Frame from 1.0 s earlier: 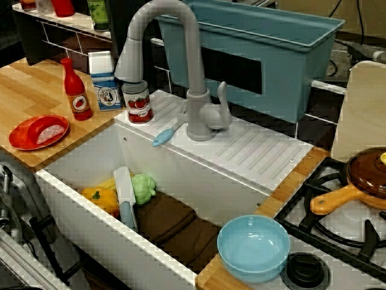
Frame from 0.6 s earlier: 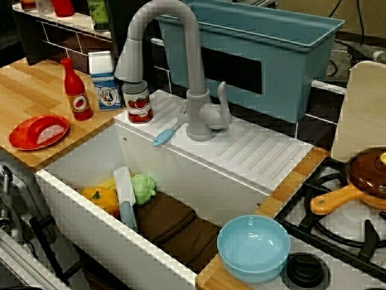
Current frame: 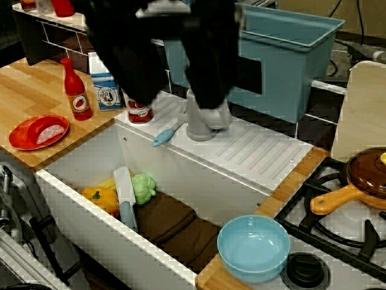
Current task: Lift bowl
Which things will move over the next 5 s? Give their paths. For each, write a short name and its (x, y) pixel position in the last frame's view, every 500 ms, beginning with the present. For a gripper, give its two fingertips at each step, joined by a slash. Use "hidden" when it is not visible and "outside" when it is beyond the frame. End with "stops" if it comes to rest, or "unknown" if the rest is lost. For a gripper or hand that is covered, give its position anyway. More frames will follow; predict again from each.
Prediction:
light blue bowl: (253, 248) (253, 248) (253, 248) (253, 248) (253, 248) (253, 248) (253, 248) (252, 249) (249, 250) (240, 255) (236, 237)
black robot gripper: (146, 103)/(209, 108) (167, 153)/(224, 164) (180, 168)/(231, 179) (193, 183)/(239, 194) (198, 199)/(242, 210) (201, 226)/(243, 237) (200, 238)/(242, 249) (199, 247)/(237, 256) (203, 256)/(224, 262) (200, 257)/(212, 261) (193, 237)/(207, 240)

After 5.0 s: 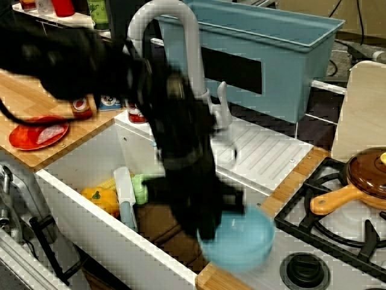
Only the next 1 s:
light blue bowl: (236, 237) (251, 187) (267, 136)
black robot gripper: (193, 237)/(207, 240) (203, 193)/(217, 191) (213, 149)/(227, 142)

